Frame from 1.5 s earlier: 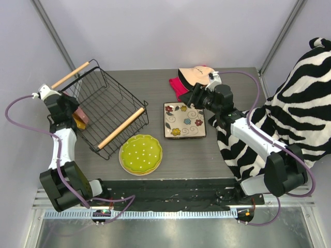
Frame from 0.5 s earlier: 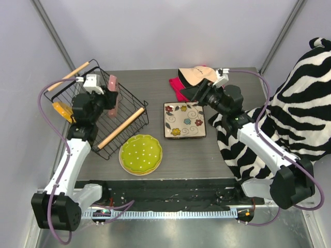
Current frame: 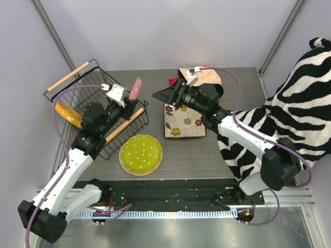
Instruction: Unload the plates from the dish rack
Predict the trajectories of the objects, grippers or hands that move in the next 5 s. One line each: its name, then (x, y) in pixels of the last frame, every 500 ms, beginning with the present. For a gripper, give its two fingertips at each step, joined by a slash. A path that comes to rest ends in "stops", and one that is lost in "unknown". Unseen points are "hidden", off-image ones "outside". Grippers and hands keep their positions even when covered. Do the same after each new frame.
pink polka-dot plate: (132, 96) (136, 99) (140, 101) (137, 100) (137, 101) (137, 101) (138, 100) (141, 98) (143, 97) (146, 98) (147, 98)
robot's left gripper: (133, 97)/(137, 99) (143, 103)/(147, 106) (149, 108)/(152, 111) (151, 111)/(154, 114) (152, 106)/(165, 123) (120, 89)/(141, 98) (93, 86)/(111, 81) (105, 89)/(117, 83) (111, 96)/(121, 91) (128, 102)/(132, 100) (130, 101)/(131, 101)
robot's right gripper: (154, 95)/(160, 97) (142, 95)/(149, 99) (144, 96)/(149, 100) (146, 100)/(149, 102) (147, 103)/(150, 105) (147, 98)/(149, 99) (148, 95)/(150, 97) (153, 92)/(155, 94) (155, 92)/(157, 95) (156, 93)/(158, 96) (159, 96)/(161, 97)

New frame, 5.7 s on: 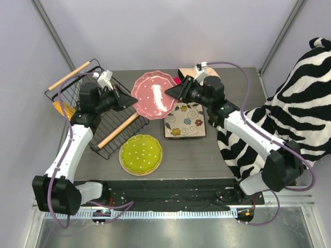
pink polka-dot plate: (155, 95) (164, 118) (168, 136) (169, 138) (172, 141) (172, 142) (165, 144) (154, 148) (149, 150) (144, 151) (142, 152)
robot's left gripper: (137, 100)/(137, 100) (148, 122)/(149, 122) (149, 141)/(150, 141) (147, 143)/(148, 143) (144, 148)/(148, 148) (142, 141)/(152, 144) (125, 108)/(138, 109) (117, 105)/(130, 105) (117, 107)/(131, 107) stops
robot's right gripper: (166, 92)/(168, 93) (179, 113)/(182, 114) (179, 132)/(182, 133) (178, 134)/(181, 135) (183, 139)/(186, 140) (182, 138)/(185, 140) (177, 140)/(179, 141) (160, 145)/(163, 146) (153, 146)/(158, 147) (159, 145)/(164, 146) (159, 146)/(161, 146)

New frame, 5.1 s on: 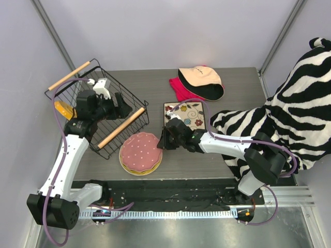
orange polka-dot plate: (69, 115) (69, 115) (69, 115) (69, 115) (69, 115) (70, 115) (70, 114) (71, 113) (72, 112) (74, 107) (83, 98)
robot's left gripper: (118, 109)/(132, 108) (118, 109)/(131, 108) (88, 108)/(107, 103) (59, 116)/(73, 102) (57, 118)/(68, 103) (62, 115)/(70, 104) (65, 112)/(70, 104) (67, 110)/(70, 107) (71, 106)/(74, 103) (71, 103)/(74, 100) (82, 95)/(86, 93)
robot's right gripper: (158, 146)/(160, 146) (154, 146)/(162, 146) (169, 122)/(179, 122) (186, 108)/(194, 109) (189, 110)/(197, 112) stops

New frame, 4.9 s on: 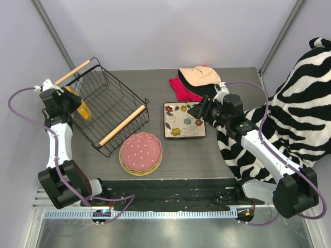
orange polka-dot plate: (78, 103) (94, 87) (131, 87) (141, 96) (146, 99) (145, 102) (143, 102) (142, 101) (143, 99) (145, 94) (153, 89)
robot's left gripper: (76, 99)/(79, 97) (95, 85)/(99, 84) (128, 90)/(132, 93) (142, 103)/(146, 106) (150, 108)/(153, 112) (151, 110)/(154, 114) (151, 112)/(154, 116) (150, 103)/(164, 120) (119, 86)/(139, 93) (101, 85)/(119, 82) (102, 86)/(119, 82)
robot's right gripper: (189, 111)/(195, 112) (188, 106)/(194, 108) (170, 93)/(176, 95) (152, 92)/(160, 95) (149, 93)/(158, 98) (151, 97)/(157, 101) (152, 100)/(155, 103) (151, 100)/(154, 102) (148, 95)/(151, 97) (156, 89)/(159, 91) (165, 83)/(166, 85)

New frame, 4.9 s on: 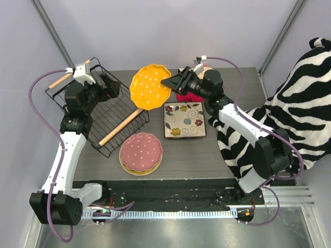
orange polka-dot plate: (151, 87) (163, 96) (172, 130) (164, 140) (161, 142) (158, 144) (156, 145) (150, 148) (142, 150) stops
robot's right gripper: (161, 82)/(163, 84) (175, 91)/(177, 92) (181, 121)/(183, 123) (172, 131)/(175, 133) (164, 136)/(167, 137) (168, 138)/(171, 139) (166, 140)/(171, 141) (158, 142)/(164, 143) (151, 142)/(159, 143) (156, 141)/(161, 140) (155, 142)/(159, 142)

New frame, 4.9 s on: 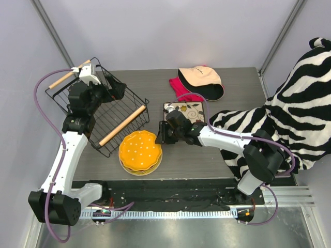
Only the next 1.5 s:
robot's left gripper: (108, 86)/(125, 84) (108, 87)/(125, 84) (104, 88)/(122, 84) (100, 88)/(118, 83)
robot's right gripper: (155, 142)/(159, 142) (154, 136)/(165, 135) (195, 100)/(207, 103) (211, 96)/(224, 100)

